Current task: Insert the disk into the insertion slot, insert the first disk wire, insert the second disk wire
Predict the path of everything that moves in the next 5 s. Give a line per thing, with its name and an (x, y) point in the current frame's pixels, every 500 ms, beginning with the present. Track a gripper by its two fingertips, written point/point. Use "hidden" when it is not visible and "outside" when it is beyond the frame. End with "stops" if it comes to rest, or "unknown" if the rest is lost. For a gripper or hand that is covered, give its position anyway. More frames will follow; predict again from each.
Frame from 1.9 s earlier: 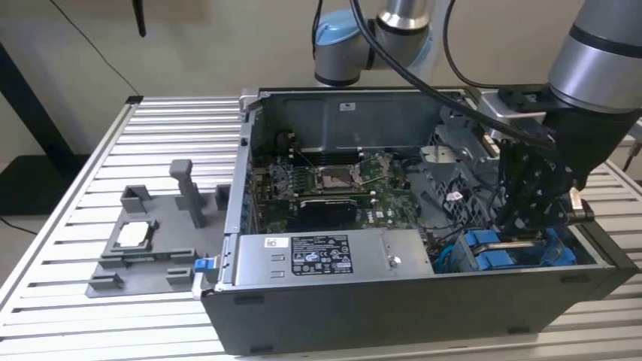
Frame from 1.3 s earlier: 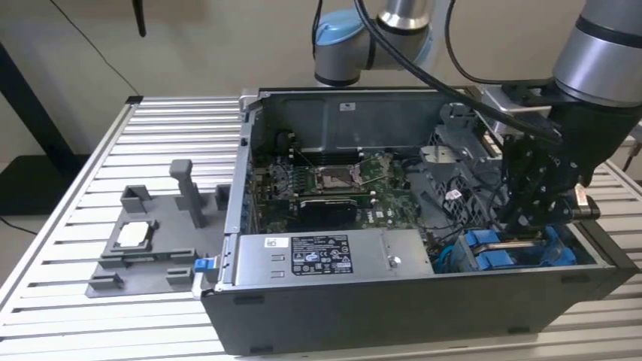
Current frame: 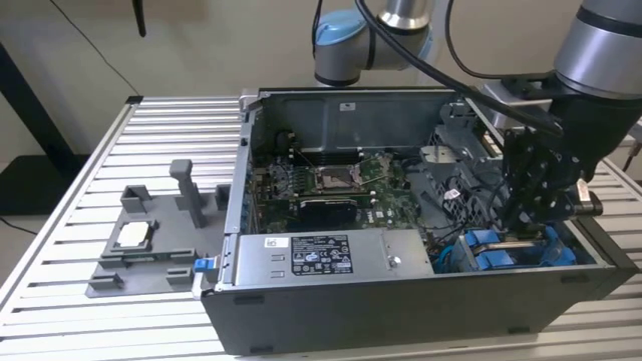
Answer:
black disk cable: (470, 226) (470, 225) (470, 224) (468, 223) (466, 219) (464, 216) (462, 213) stops
gripper: (507, 218)/(513, 227) (508, 215)/(514, 224) (506, 212)/(512, 221) (501, 210)/(507, 219) (503, 203)/(509, 212) (493, 199)/(499, 208) (487, 196)/(492, 205) (483, 195)/(488, 203) stops

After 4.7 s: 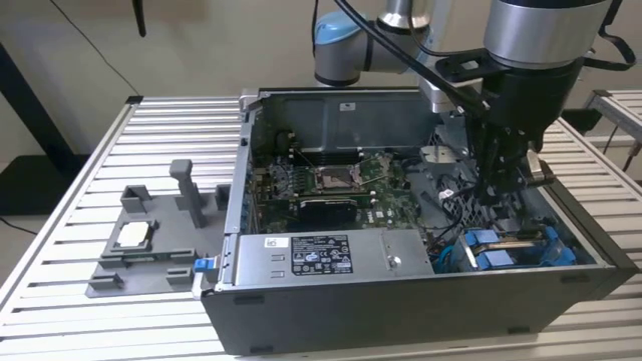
black disk cable: (458, 211) (460, 212) (462, 215) (465, 219) (468, 223) stops
gripper: (481, 195)/(486, 203) (482, 198)/(485, 201) (487, 205)/(489, 208) (493, 210)/(495, 214) (499, 215)/(502, 218) (507, 218)/(509, 222) (507, 218)/(510, 222) (505, 217)/(507, 221) stops

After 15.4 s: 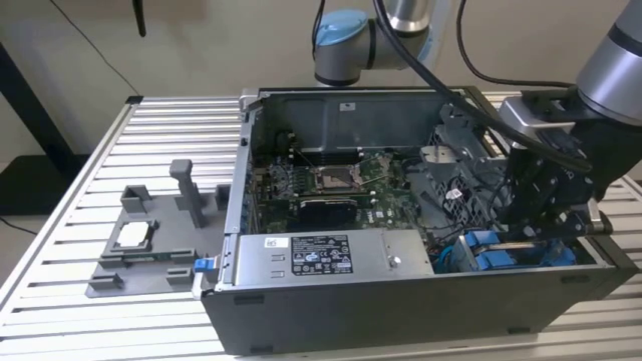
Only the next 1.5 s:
gripper: (506, 222)/(515, 238) (509, 217)/(519, 233) (515, 209)/(524, 225) (519, 203)/(529, 219)

